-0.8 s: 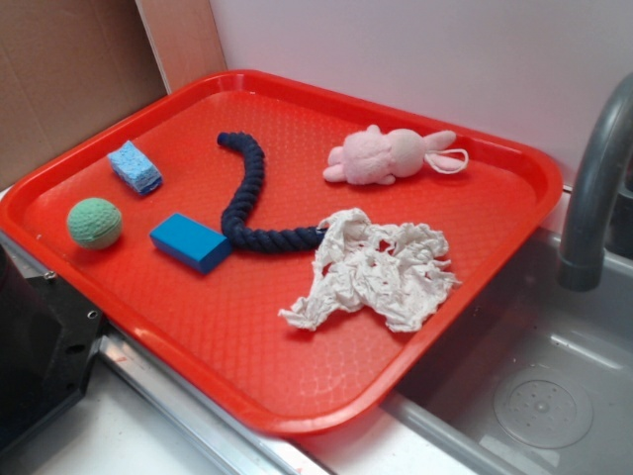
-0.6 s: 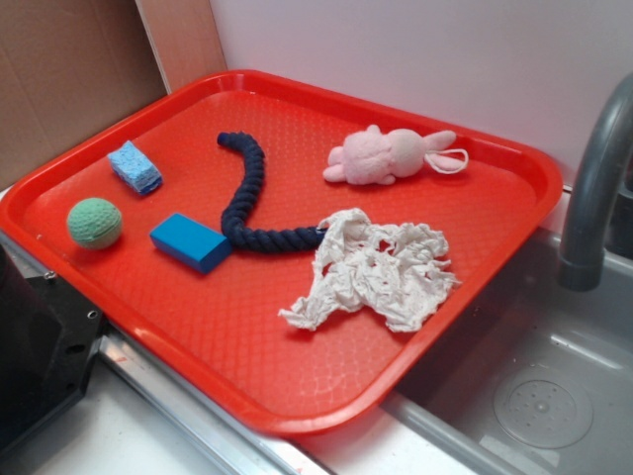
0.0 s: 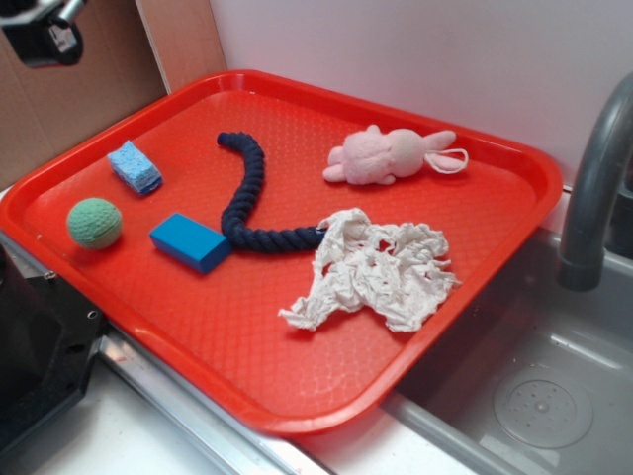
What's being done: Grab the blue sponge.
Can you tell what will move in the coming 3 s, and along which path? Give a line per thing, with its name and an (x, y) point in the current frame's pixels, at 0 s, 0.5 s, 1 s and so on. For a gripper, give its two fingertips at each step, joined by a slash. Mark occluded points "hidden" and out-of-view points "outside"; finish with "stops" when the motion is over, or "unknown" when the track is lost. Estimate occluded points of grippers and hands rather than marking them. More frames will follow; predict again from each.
blue sponge: (135, 167) (135, 167) (135, 167) (135, 167) (138, 167) (124, 136) (106, 106)
robot's right gripper: outside/(52, 54) (29, 91)/(104, 77) (31, 89)/(106, 75) (76, 123)/(145, 104) (105, 166)/(170, 153) (130, 175)/(172, 168) (103, 53)/(148, 50)

